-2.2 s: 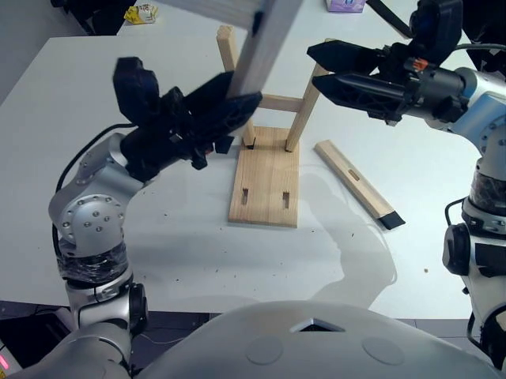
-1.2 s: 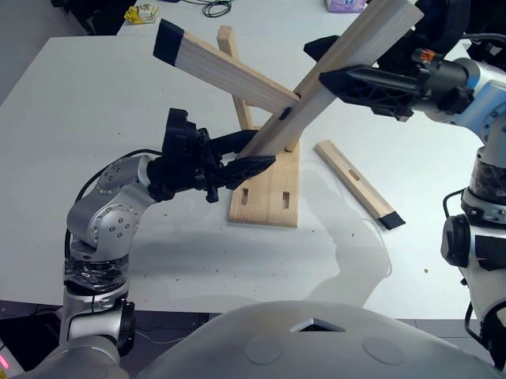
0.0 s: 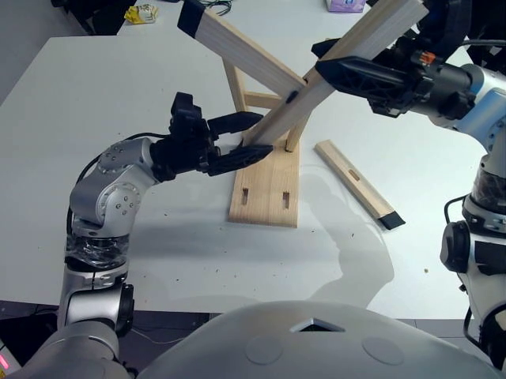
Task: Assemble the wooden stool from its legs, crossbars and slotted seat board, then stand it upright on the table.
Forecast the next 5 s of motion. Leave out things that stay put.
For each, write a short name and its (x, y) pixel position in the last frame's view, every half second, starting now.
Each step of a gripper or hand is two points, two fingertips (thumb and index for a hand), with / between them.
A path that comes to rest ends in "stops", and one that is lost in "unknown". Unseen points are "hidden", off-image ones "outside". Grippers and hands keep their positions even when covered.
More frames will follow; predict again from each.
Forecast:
slotted wooden seat board: (266, 176) (266, 176) (266, 176) (266, 175) (266, 172) (266, 169) (264, 169) (265, 169) (270, 169) (280, 174) (274, 172)
wooden stool leg: (330, 73) (314, 101) (325, 135) (333, 162) (328, 161) (323, 161) (316, 161) (313, 162) (321, 167) (338, 171) (330, 170)
wooden crossbar with black tip: (241, 51) (253, 76) (267, 124) (277, 163) (272, 166) (267, 168) (262, 170) (262, 171) (269, 173) (283, 178) (275, 176)
wooden stool leg: (238, 87) (238, 87) (238, 87) (237, 86) (235, 85) (232, 83) (227, 84) (227, 85) (236, 84) (244, 89) (240, 88)
wooden stool leg: (312, 95) (312, 95) (312, 95) (312, 94) (309, 90) (305, 87) (301, 86) (301, 86) (309, 88) (318, 92) (313, 90)
wooden crossbar: (274, 102) (274, 102) (274, 102) (274, 101) (271, 98) (268, 96) (264, 96) (264, 97) (272, 97) (281, 101) (277, 99)
left gripper: (263, 116)/(274, 148) (238, 84)/(259, 131) (169, 103)/(196, 119) (118, 120)/(149, 111) (134, 126)/(167, 120) (148, 130)/(183, 126) (159, 128)/(194, 123) (162, 127)/(198, 121) (150, 126)/(187, 121) (149, 129)/(186, 124) (149, 130)/(187, 125)
right gripper: (311, 49)/(315, 66) (307, 77)/(302, 97) (314, 114)/(313, 137) (318, 145)/(319, 169) (311, 146)/(311, 172) (305, 148)/(302, 174) (297, 149)/(296, 174) (295, 151)/(295, 175) (304, 156)/(304, 179) (321, 159)/(323, 184) (312, 159)/(315, 183)

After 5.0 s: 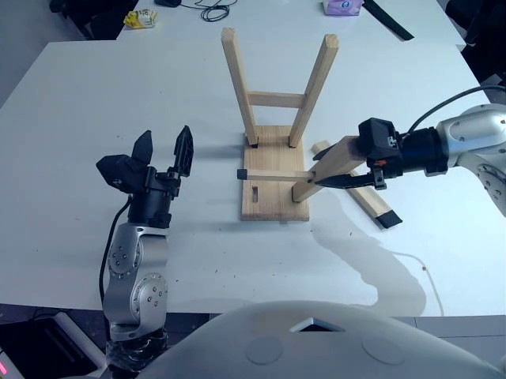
wooden stool leg: (330, 170) (314, 163) (314, 163) (314, 163) (314, 163) (314, 163) (314, 163) (314, 163) (315, 163) (315, 162) (315, 158)
wooden crossbar with black tip: (275, 176) (263, 167) stops
wooden stool leg: (359, 185) (359, 185) (359, 185) (359, 185) (359, 185) (367, 159) (413, 43) (379, 14) (304, 41) (263, 56) (258, 59)
left gripper: (149, 130)/(187, 125) (142, 128)/(178, 124) (127, 137)/(161, 128) (128, 140)/(161, 130) (129, 144)/(161, 133) (117, 129)/(147, 117) (68, 69)/(91, 52) (159, 31)/(177, 30) (248, 32)/(263, 58) (250, 41)/(268, 77) (260, 28)/(273, 71)
right gripper: (312, 159)/(315, 183) (314, 182)/(311, 208) (349, 153)/(332, 171) (353, 160)/(336, 176) (357, 168)/(341, 180) (363, 145)/(349, 155) (404, 26)/(405, 34) outside (306, 21)/(298, 42) (289, 51)/(284, 96) (282, 49)/(276, 93)

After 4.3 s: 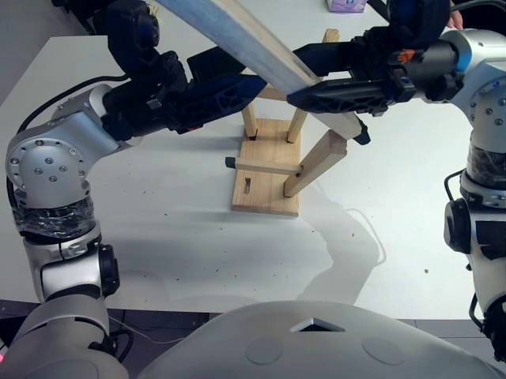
wooden stool leg: (315, 163) (315, 160) (315, 156) (313, 154) (312, 153) (312, 154) (312, 155) stops
wooden stool leg: (265, 55) (260, 58) (255, 60) (255, 56) (251, 54) (248, 58) (245, 64) (242, 70) (198, 81) (191, 117) (197, 138)
left gripper: (247, 46)/(266, 80) (256, 33)/(271, 73) (266, 21)/(275, 67) (263, 17)/(271, 46) (257, 15)/(266, 40) (253, 24)/(263, 50) (251, 36)/(261, 63) (249, 47)/(258, 76) (206, 64)/(213, 90) (201, 104)/(203, 129) (211, 124)/(209, 149)
right gripper: (292, 52)/(287, 98) (285, 50)/(279, 94) (277, 48)/(271, 91) (276, 46)/(270, 88) (272, 42)/(266, 86) (271, 38)/(268, 83) (271, 34)/(271, 81) (270, 30)/(274, 78) (346, 0)/(322, 32) (411, 0)/(373, 1) (442, 0)/(401, 6)

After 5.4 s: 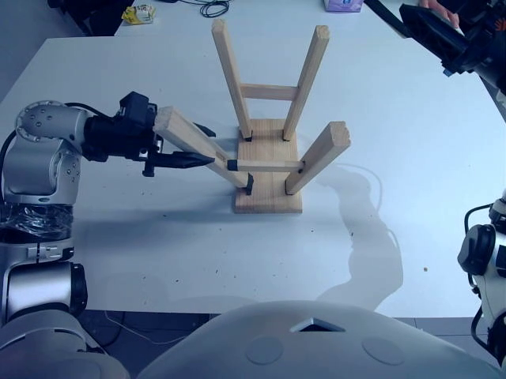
slotted wooden seat board: (268, 165) (269, 168) (271, 169) (273, 170) (279, 173) (283, 174) (291, 175) (281, 168) (268, 161) stops
wooden stool leg: (319, 158) (321, 160) (323, 163) (324, 166) (332, 174) (335, 178) (339, 181) (318, 170) (301, 160) (305, 160) (312, 160)
wooden crossbar with black tip: (266, 166) (268, 170) (270, 172) (271, 172) (278, 173) (282, 173) (288, 175) (269, 166) (254, 158) (259, 158) (265, 160)
wooden stool leg: (204, 151) (202, 158) (204, 164) (209, 161) (220, 156) (231, 152) (241, 151) (222, 146) (206, 137) (211, 136) (218, 140)
wooden stool leg: (232, 80) (231, 83) (234, 84) (242, 83) (259, 81) (272, 81) (284, 81) (267, 74) (250, 69) (251, 70) (254, 73)
wooden stool leg: (306, 83) (305, 84) (308, 86) (316, 88) (333, 94) (344, 98) (357, 101) (339, 92) (319, 85) stops
wooden crossbar: (269, 92) (268, 94) (271, 96) (278, 96) (294, 98) (306, 100) (318, 102) (300, 94) (283, 88) (283, 89) (287, 90)
left gripper: (216, 135)/(215, 159) (214, 144)/(214, 169) (217, 151)/(217, 177) (223, 149)/(220, 174) (235, 144)/(230, 169) (249, 143)/(241, 166) (258, 144)/(250, 166) (236, 138)/(229, 160) (219, 131)/(212, 152) (224, 132)/(216, 153) (230, 136)/(224, 157)
right gripper: (441, 0)/(401, 6) (443, 0)/(403, 2) (448, 0)/(408, 3) (437, 7)/(403, 23) (429, 26)/(398, 46) (434, 46)/(402, 61) (420, 62)/(389, 75) (415, 77)/(384, 90) (393, 100)/(361, 113) (380, 106)/(346, 111) (388, 97)/(351, 89)
hand on the right: (423, 10)/(448, 26) (424, 10)/(449, 25) (425, 11)/(451, 25) (426, 12)/(451, 26) (429, 15)/(452, 27) (431, 17)/(454, 28) stops

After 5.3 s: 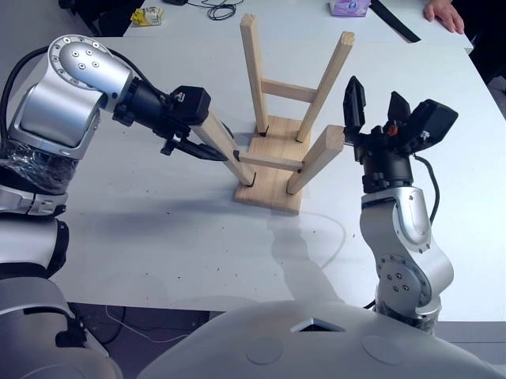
slotted wooden seat board: (274, 163) (275, 163) (299, 153) (348, 146) (329, 144) (291, 144) (278, 147) (278, 147) (282, 147) (286, 148) (291, 148)
wooden stool leg: (316, 159) (319, 157) (348, 142) (404, 126) (385, 125) (341, 130) (329, 132) (334, 127) (339, 130) (344, 133) (349, 134)
wooden crossbar with black tip: (270, 161) (272, 158) (299, 149) (351, 144) (333, 139) (294, 139) (284, 143) (286, 142) (290, 143) (294, 143) (300, 144)
wooden stool leg: (222, 143) (225, 141) (255, 137) (302, 144) (287, 136) (250, 129) (240, 136) (243, 138) (247, 136) (251, 134) (257, 133)
wooden stool leg: (255, 74) (256, 73) (275, 67) (304, 71) (293, 64) (262, 59) (243, 64) (240, 66) (247, 66) (255, 65) (261, 64)
wooden stool leg: (325, 87) (326, 85) (346, 69) (381, 54) (367, 56) (332, 63) (311, 65) (308, 63) (315, 66) (323, 68) (329, 68)
wooden crossbar: (289, 91) (290, 89) (309, 78) (342, 71) (329, 69) (296, 71) (276, 75) (274, 75) (281, 75) (289, 76) (295, 76)
left gripper: (234, 138)/(229, 159) (237, 136)/(232, 156) (263, 131)/(260, 152) (309, 135)/(310, 155) (294, 128)/(294, 146) (260, 123)/(257, 141) (249, 129)/(248, 148) (250, 130)/(252, 149) (253, 129)/(255, 148) (257, 127)/(257, 147) (260, 123)/(262, 146)
right gripper: (393, 91)/(353, 76) (401, 89)/(361, 73) (441, 70)/(399, 52) (474, 19)/(435, 11) outside outside (338, 86)/(329, 81) (303, 126)/(296, 122) (300, 124)/(293, 120) (297, 122)/(289, 118) (292, 122)/(284, 119)

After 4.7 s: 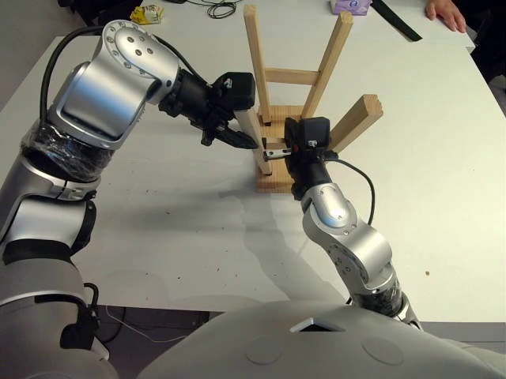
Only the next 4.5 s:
slotted wooden seat board: (288, 148) (293, 148) (297, 148) (297, 148) (297, 148) (297, 148) (297, 148) (300, 148) stops
wooden stool leg: (345, 134) (352, 134) (357, 133) (357, 133) (357, 133) (357, 133) (357, 133) (360, 133) (363, 132) (363, 130)
wooden crossbar with black tip: (296, 144) (302, 144) (308, 144) (308, 143) (308, 143) (308, 143) (308, 143) (311, 144) (314, 144) (315, 142)
wooden stool leg: (253, 133) (259, 133) (264, 133) (264, 133) (264, 133) (264, 133) (264, 133) (268, 134) stops
wooden stool leg: (258, 65) (263, 64) (267, 64) stops
wooden stool leg: (326, 69) (331, 68) (336, 67) stops
wooden crossbar: (292, 77) (297, 76) (301, 75) stops
left gripper: (258, 126)/(259, 146) (262, 121)/(265, 146) (258, 106)/(266, 132) (222, 58)/(249, 67) (187, 10)/(232, 2) (225, 10)/(254, 5) (263, 9)/(276, 8) (271, 18)/(284, 17) (270, 23)/(281, 21) outside
right gripper: (296, 121)/(288, 118) (290, 122)/(282, 120) (293, 112)/(285, 111) (332, 56)/(320, 57) (372, 0)/(356, 3) (368, 13)/(352, 13) (365, 26)/(349, 24) (357, 34)/(343, 32) (350, 33)/(338, 31) outside
hand on the right: (432, 19)/(454, 31) (430, 17)/(453, 29) (428, 16)/(451, 27) (426, 15)/(448, 25) (424, 13)/(444, 24) (425, 13)/(445, 24) (425, 12)/(446, 24) (428, 17)/(449, 29) (429, 19)/(452, 31) outside

